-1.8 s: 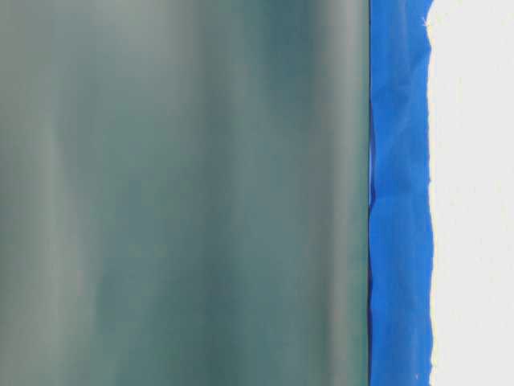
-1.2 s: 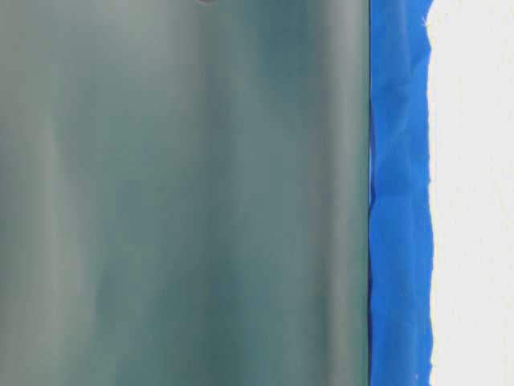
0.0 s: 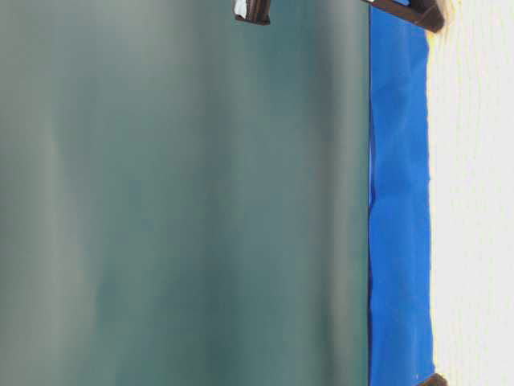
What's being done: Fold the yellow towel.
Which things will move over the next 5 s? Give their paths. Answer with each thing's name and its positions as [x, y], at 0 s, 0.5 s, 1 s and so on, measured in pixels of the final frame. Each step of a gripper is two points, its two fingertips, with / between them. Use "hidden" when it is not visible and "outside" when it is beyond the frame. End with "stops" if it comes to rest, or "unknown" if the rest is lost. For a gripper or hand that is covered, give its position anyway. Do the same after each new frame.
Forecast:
yellow striped towel: [472, 193] [471, 191] [463, 192] [455, 194] [483, 183] [506, 176] [507, 187] [507, 187] [507, 187] [506, 190] [505, 191]
left gripper: [447, 381]/[438, 375] [444, 380]/[437, 374] [422, 382]/[414, 376] [399, 384]/[390, 378] outside outside outside outside outside outside outside
right gripper: [443, 24]/[436, 32] [438, 23]/[430, 31] [421, 17]/[414, 24] [405, 10]/[398, 17] outside outside outside outside outside outside outside

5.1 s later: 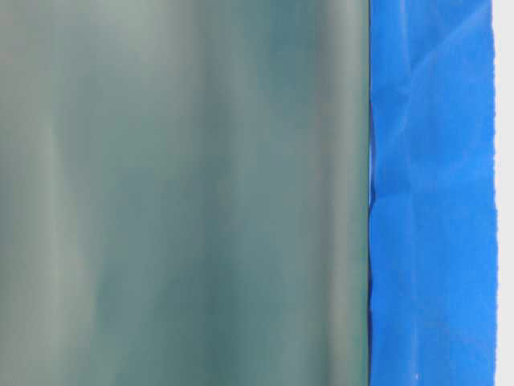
yellow striped towel: [504, 191] [467, 204] [429, 218] [400, 215] [403, 151] [407, 87] [415, 45] [439, 89] [454, 128] [454, 157] [458, 176]
left gripper: outside outside outside outside outside outside outside outside [512, 168]/[512, 182] [512, 206]/[512, 225] [429, 229]/[414, 224]
right gripper: outside outside outside [322, 69]/[315, 76] [312, 70]/[306, 76] [303, 70]/[297, 76] [301, 80]/[295, 86] [329, 126]/[322, 132] [352, 166]/[345, 172] [368, 197]/[360, 203] [359, 212]/[351, 216]

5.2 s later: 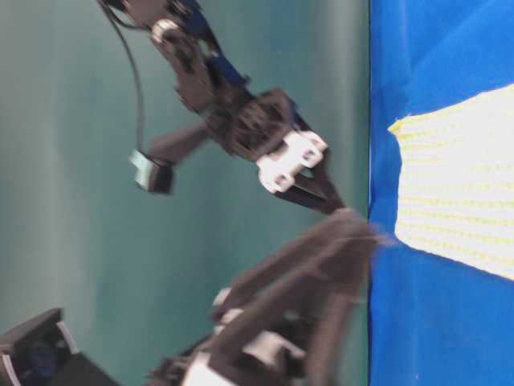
yellow striped towel: [460, 182] [460, 182] [460, 182] [460, 182] [459, 181] [456, 181] [450, 181] [449, 181] [457, 179] [485, 164] [490, 173]
left gripper: [376, 233]/[352, 212] [306, 239]/[293, 231] [325, 226]/[315, 220] [354, 223]/[346, 217] [390, 225]/[384, 221] [409, 227]/[403, 223] [395, 229]/[389, 224] [396, 234]/[389, 229] [423, 245]/[415, 239] [508, 266]/[506, 261] [512, 299]/[512, 288]
right gripper: [349, 214]/[342, 217] [305, 135]/[296, 142] [332, 131]/[324, 137] [362, 133]/[355, 139] [395, 140]/[388, 145] [410, 144]/[403, 149] [395, 142]/[388, 147] [397, 137]/[390, 143] [427, 126]/[419, 133] [492, 108]/[481, 118] [512, 93]/[507, 108]

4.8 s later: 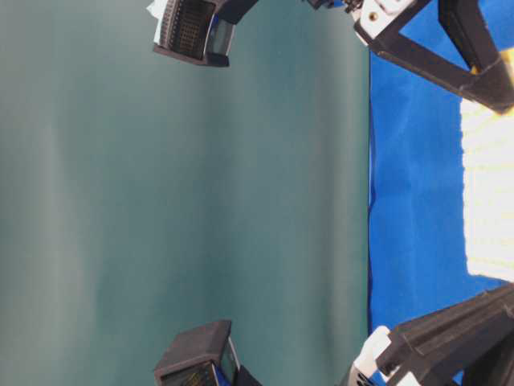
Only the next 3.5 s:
left gripper: [512, 294]/[512, 285] [512, 310]/[512, 291] [511, 288]/[492, 278] outside outside outside outside outside
right gripper: [512, 103]/[503, 113] [512, 76]/[512, 100] [512, 90]/[494, 105] outside outside outside outside outside

